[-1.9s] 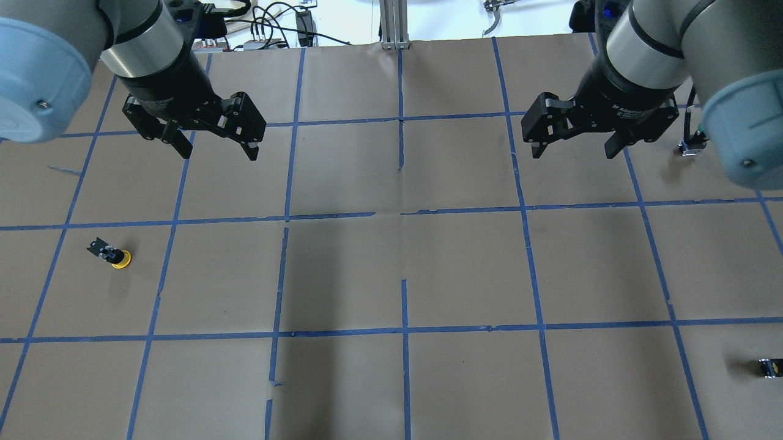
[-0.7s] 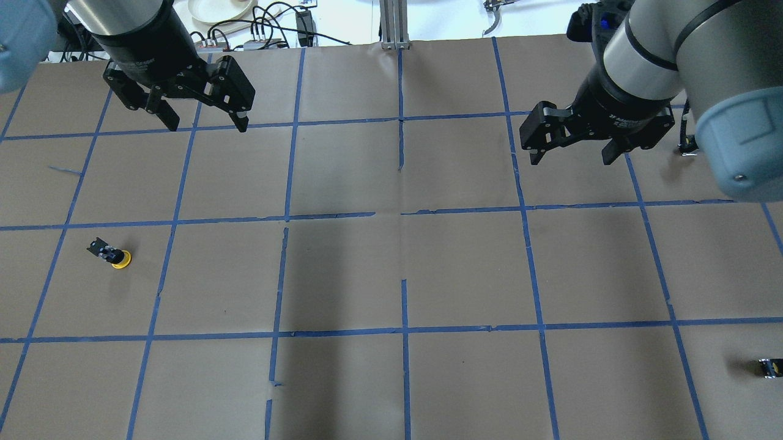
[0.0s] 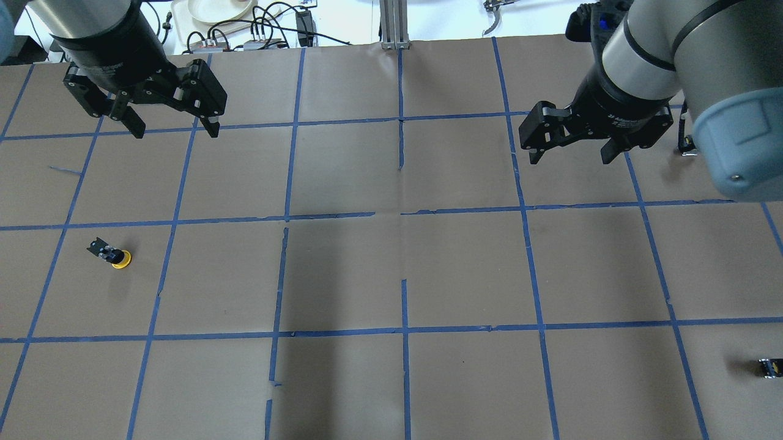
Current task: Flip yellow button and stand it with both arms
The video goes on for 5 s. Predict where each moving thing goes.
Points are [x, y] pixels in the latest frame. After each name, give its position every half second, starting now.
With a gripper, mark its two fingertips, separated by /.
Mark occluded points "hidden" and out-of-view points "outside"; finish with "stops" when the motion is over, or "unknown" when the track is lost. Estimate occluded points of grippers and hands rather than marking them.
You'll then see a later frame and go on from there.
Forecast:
robot's left gripper: [145, 131]/[213, 131] [149, 138]/[215, 139] [136, 151]/[199, 158] [113, 159]/[169, 171] [78, 168]/[124, 185] [73, 195]/[112, 215] [76, 220]/[110, 241] [87, 216]/[116, 239] [87, 232]/[113, 256] [92, 245]/[109, 259] [94, 238]/[106, 249]

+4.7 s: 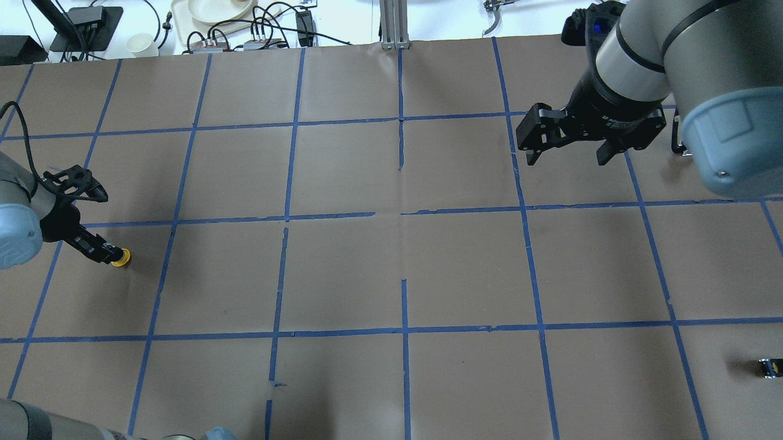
yellow push button: [110, 253] [115, 245] [158, 227] [274, 193] [352, 170] [390, 147] [417, 128] [418, 121] [418, 115] stops
robot's left gripper: [96, 245]/[107, 256] [97, 234]/[108, 245] [157, 212]/[166, 223] [257, 198]/[265, 198] [355, 179]/[363, 168] [407, 150]/[411, 132] [415, 147]/[419, 126] [416, 141]/[419, 118] [418, 133]/[419, 109] stops
robot's right gripper: [533, 158]/[599, 158] [533, 159]/[599, 159] [533, 158]/[599, 158] [533, 158]/[599, 158] [533, 158]/[599, 158] [533, 158]/[599, 158] [538, 151]/[603, 156] [517, 138]/[571, 174] [485, 96]/[520, 164] [474, 73]/[496, 153] [452, 73]/[473, 152]

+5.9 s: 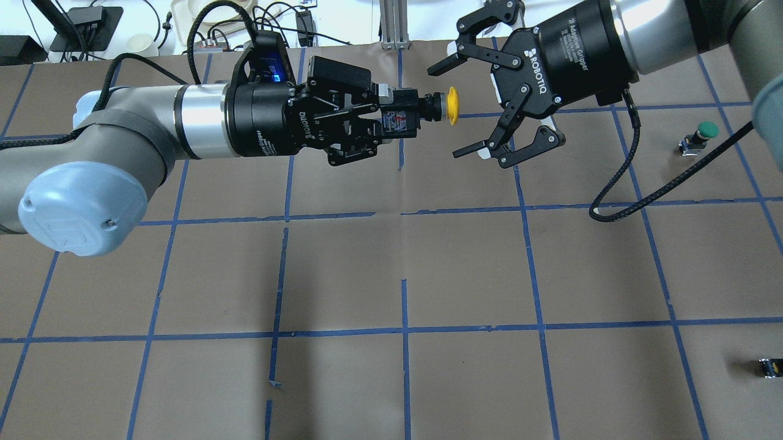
yellow push button: [418, 111] [418, 113] [419, 115] [451, 114] [503, 161] [565, 207] [623, 218] [667, 207] [720, 220] [745, 228] [737, 235]
robot's left gripper: [418, 130]/[420, 106] [418, 130]/[420, 106] [410, 143]/[412, 92] [393, 166]/[406, 124] [329, 197]/[365, 175] [247, 189]/[296, 187] [185, 160]/[242, 168] [172, 152]/[231, 160] stops
robot's right gripper: [423, 84]/[446, 155] [421, 105]/[433, 143] [424, 105]/[435, 139] [454, 101]/[468, 133] [490, 134]/[514, 152] [554, 199]/[579, 195] [617, 204]/[634, 188] [680, 204]/[685, 182] [727, 220]/[723, 198] [750, 234]/[744, 212] [749, 240]/[743, 219]

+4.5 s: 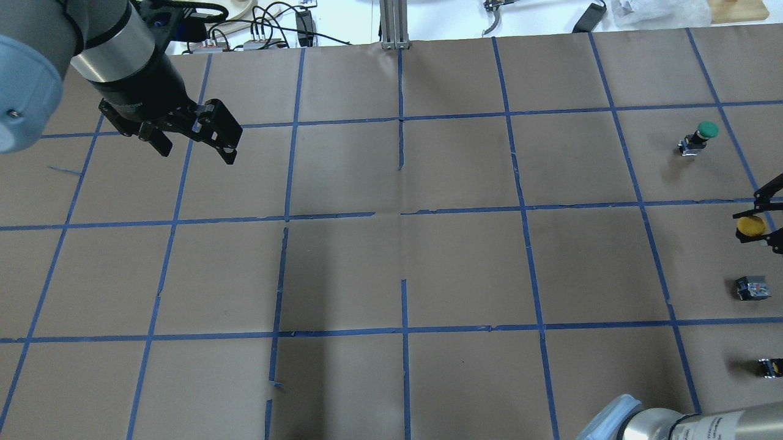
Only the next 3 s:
yellow push button: [748, 229] [736, 236] [724, 243] [718, 247] stops
robot's right gripper: [751, 234]/[745, 213] [749, 241]/[742, 220] [742, 248]/[734, 222] [758, 245]/[748, 197] [745, 197]/[741, 150] [683, 135]/[698, 95] [609, 128]/[658, 102]

